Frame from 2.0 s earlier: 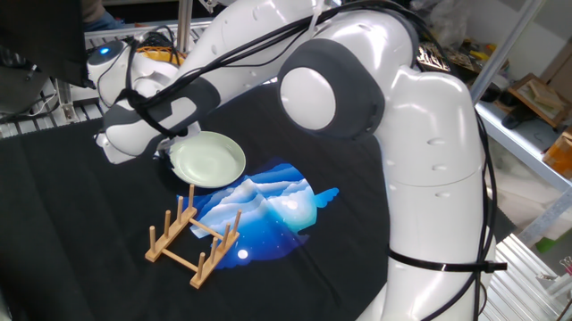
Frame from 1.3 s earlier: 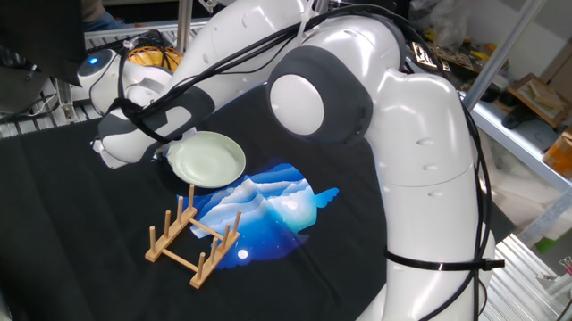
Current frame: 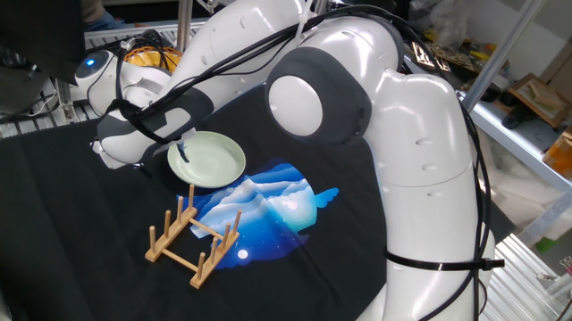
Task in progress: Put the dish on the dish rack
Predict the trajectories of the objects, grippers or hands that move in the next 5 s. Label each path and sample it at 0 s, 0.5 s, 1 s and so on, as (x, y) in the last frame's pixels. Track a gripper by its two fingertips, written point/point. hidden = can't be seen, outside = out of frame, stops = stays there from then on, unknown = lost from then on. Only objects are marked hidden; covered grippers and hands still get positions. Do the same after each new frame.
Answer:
gripper: (169, 168)/(169, 168) (184, 162)/(153, 176) (181, 161)/(151, 176) (187, 162)/(157, 178) (188, 161)/(158, 177) (190, 159)/(160, 175) (191, 158)/(162, 174) (196, 156)/(168, 172) (199, 155)/(171, 172) stops

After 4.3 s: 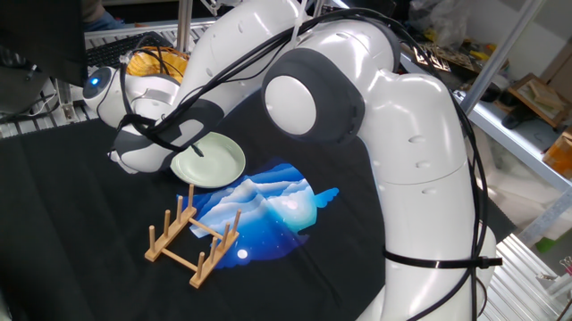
pale green dish: (206, 160) (206, 160) (206, 160) (212, 157) (219, 155) (221, 154) (222, 155) (224, 156) (225, 157) stops
gripper: (199, 155)/(171, 172) (200, 156)/(172, 173) (200, 156)/(173, 173) (200, 156)/(173, 173) (200, 156)/(173, 173) (200, 156)/(173, 173) (189, 166)/(188, 166) (190, 165)/(189, 165) (191, 162)/(190, 162) (191, 164)/(190, 164) (187, 161)/(187, 161)

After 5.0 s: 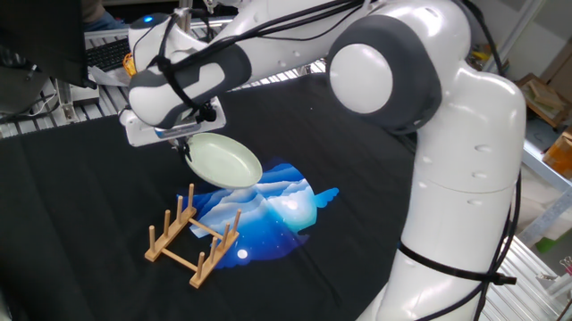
pale green dish: (223, 160) (223, 159) (223, 159) (224, 156) (225, 153) (223, 152) (220, 153) (219, 154) (220, 162) (222, 169) (223, 176)
gripper: (187, 161)/(187, 161) (188, 158)/(187, 158) (187, 156)/(186, 156) (188, 155)/(187, 155) (189, 152)/(188, 152) (188, 152)/(187, 153) (184, 151)/(183, 151) (181, 151)/(181, 151) (179, 155)/(178, 155) (182, 165)/(181, 165) (185, 164)/(184, 164)

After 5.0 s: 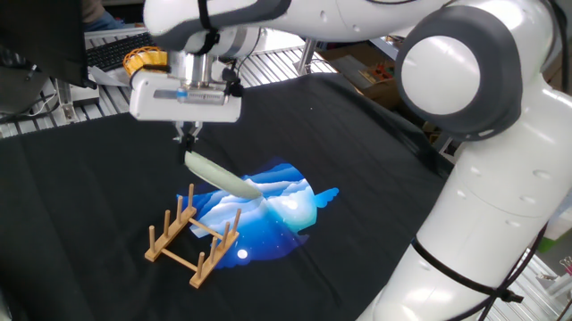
pale green dish: (223, 176) (225, 174) (227, 173) (228, 175) (228, 177) (228, 183) stops

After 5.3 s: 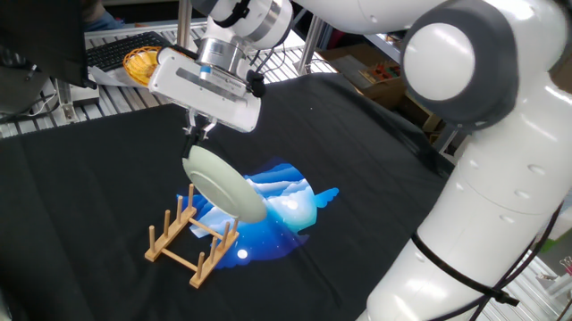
pale green dish: (224, 185) (213, 187) (202, 189) (198, 191) (200, 188) (199, 189) (195, 195) (193, 198) (192, 199) stops
gripper: (190, 161)/(190, 161) (172, 158)/(171, 158) (164, 163)/(163, 162) (158, 164)/(157, 164) (161, 166)/(160, 166) (159, 169)/(159, 168) (155, 171)/(154, 171) (153, 178)/(152, 178) (151, 182)/(150, 182) (147, 178)/(146, 178) (147, 178)/(146, 178)

